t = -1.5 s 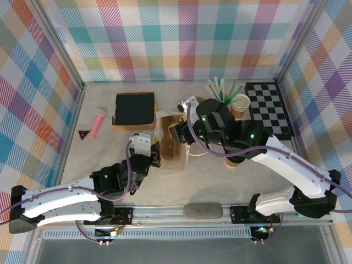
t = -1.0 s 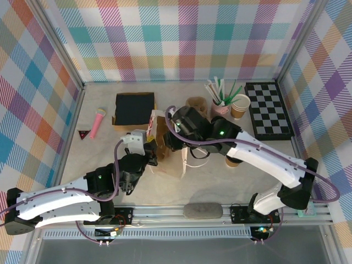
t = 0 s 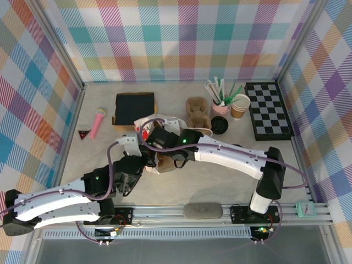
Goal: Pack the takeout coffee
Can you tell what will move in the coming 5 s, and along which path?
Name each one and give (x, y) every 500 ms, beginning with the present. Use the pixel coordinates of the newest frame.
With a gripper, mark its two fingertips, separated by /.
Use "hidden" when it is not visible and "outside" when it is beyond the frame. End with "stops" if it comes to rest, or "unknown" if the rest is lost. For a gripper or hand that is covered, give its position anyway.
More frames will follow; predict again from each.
white paper bag with rose print: (161, 144) (163, 145) (165, 146) (164, 145) (167, 145) stops
brown pulp cup carrier: (164, 146) (165, 145) (166, 143) (166, 144) (166, 146) (167, 146) (169, 146) (170, 146) stops
robot's right gripper: (165, 143)/(176, 142) (168, 142)/(179, 141) (165, 150)/(172, 148) (165, 151)/(173, 149) (164, 151)/(175, 148) (161, 144)/(174, 139) (162, 155)/(171, 151) (165, 154)/(176, 150) (165, 152)/(176, 149) (166, 145)/(177, 143) (168, 142)/(170, 142)

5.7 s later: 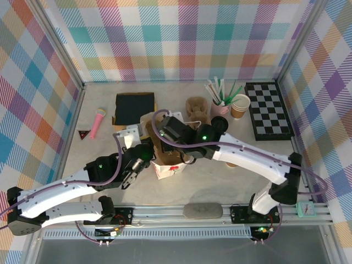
white paper bag with rose print: (167, 146) (160, 143) (145, 140) (135, 143) (132, 145) (131, 145) (127, 146) (126, 146) (125, 146) (126, 146) (136, 147)
brown pulp cup carrier: (168, 143) (179, 136) (206, 145) (196, 167) (189, 169) (191, 168) (192, 168) (192, 168) (191, 168) (190, 164) (194, 147)
robot's left gripper: (147, 137)/(148, 137) (141, 136)/(142, 136) (125, 130)/(126, 130) (115, 133)/(116, 132) (111, 135)/(112, 135) (111, 136)/(112, 135) (105, 137)/(106, 137) (103, 138)/(104, 138) (103, 139)/(104, 138) (104, 139)/(105, 138) (114, 138)/(115, 138)
robot's right gripper: (168, 137)/(168, 136) (181, 130)/(181, 130) (223, 132)/(224, 132) (203, 157)/(203, 157) (189, 158)/(200, 160) (191, 166)/(196, 154) (193, 177)/(191, 164) (190, 174)/(188, 163) (190, 171)/(189, 164) (189, 168)/(189, 164) (192, 145)/(192, 141)

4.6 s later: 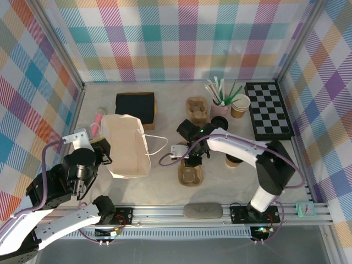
white paper bag with rose print: (126, 146) (139, 147) (158, 149) (168, 151) (168, 154) (168, 155) (166, 156) (166, 155) (166, 151) (167, 150) (168, 148)
brown pulp cup carrier: (190, 163) (195, 142) (202, 123) (179, 129) (171, 144) (170, 147) (168, 149) (167, 147) (167, 141) (169, 139) (170, 137)
robot's left gripper: (104, 139)/(105, 138) (118, 137)/(119, 137) (142, 136)/(143, 136) (151, 135)/(152, 135) (151, 138)/(151, 138) (151, 139)/(152, 139) (151, 139)/(152, 139) (151, 139)/(152, 139) (151, 138)/(151, 137) stops
robot's right gripper: (188, 165)/(188, 161) (194, 142)/(195, 139) (203, 119)/(205, 114) (175, 129)/(176, 127) (170, 144)/(170, 143) (169, 147)/(169, 147) (169, 149)/(169, 149) (167, 143)/(167, 143) (167, 138)/(167, 137) (168, 136)/(168, 135) (170, 134)/(170, 133)

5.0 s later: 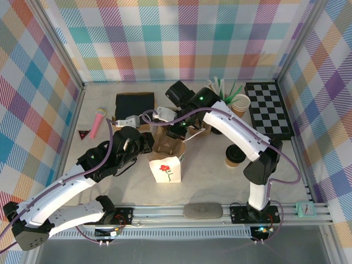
brown pulp cup carrier: (170, 137) (172, 137) (172, 136) (169, 133) (167, 127) (167, 127) (168, 132) (169, 136) (171, 140) (172, 143) (172, 146)
robot's left gripper: (150, 136)/(152, 136) (143, 139)/(153, 136) (146, 143)/(153, 142) (144, 145)/(148, 145) (144, 145)/(147, 145) (142, 146)/(147, 146) (142, 146)/(148, 146) (143, 143)/(150, 143) (142, 139)/(151, 138) (137, 137)/(147, 136) (135, 136)/(145, 135)
robot's right gripper: (170, 134)/(170, 133) (171, 131)/(171, 131) (171, 130)/(171, 129) (170, 127)/(170, 127) (173, 122)/(173, 122) (172, 122)/(172, 122) (173, 128)/(173, 128) (171, 132)/(171, 132) (172, 134)/(172, 133) (174, 139)/(174, 138) (174, 142)/(174, 141)

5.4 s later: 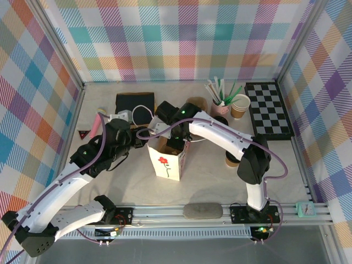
white paper bag with rose print: (169, 146) (169, 146) (169, 146) (169, 145) (169, 143) (169, 143) (169, 143) (169, 143) (170, 141) (171, 136) (170, 136)
brown pulp cup carrier: (172, 149) (172, 150) (172, 150) (172, 151) (172, 151) (172, 151) (172, 151) (172, 151) (172, 148) (172, 143) (170, 140)
robot's left gripper: (137, 132)/(146, 130) (139, 128)/(145, 126) (142, 125)/(145, 124) (143, 124)/(147, 123) (139, 123)/(149, 121) (135, 120)/(147, 118) (134, 118)/(148, 116) (138, 117)/(154, 116) (145, 122)/(149, 122) (138, 125)/(139, 125) (138, 139)/(139, 139)
robot's right gripper: (175, 145)/(175, 144) (174, 144)/(175, 144) (173, 148)/(176, 139) (170, 143)/(174, 131) (170, 141)/(175, 126) (170, 127)/(183, 107) (181, 114)/(198, 103) (193, 118)/(213, 113) (189, 128)/(193, 128) (180, 123)/(181, 123) (187, 122)/(188, 122)

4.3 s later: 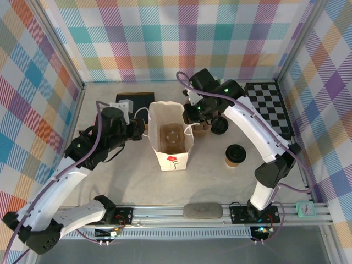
white paper bag with rose print: (171, 136) (170, 136) (169, 135) (168, 135) (181, 141) stops
brown pulp cup carrier: (173, 144) (171, 141) (169, 139) (167, 137) (184, 147) (181, 151) stops
robot's left gripper: (141, 122)/(143, 122) (138, 134)/(139, 135) (141, 142)/(143, 142) (143, 123)/(145, 123) (142, 122)/(144, 122) (146, 122)/(148, 121) (141, 118)/(147, 117) (134, 106)/(150, 104) (120, 112)/(140, 111) (119, 131)/(139, 127) (121, 145)/(137, 137)
robot's right gripper: (186, 121)/(186, 121) (183, 125)/(184, 125) (187, 120)/(187, 120) (183, 121)/(183, 121) (192, 128)/(192, 128) (194, 127)/(195, 127) (190, 125)/(200, 124) (183, 110)/(204, 107) (213, 95)/(238, 94) (231, 124)/(255, 128) (229, 144)/(250, 150)

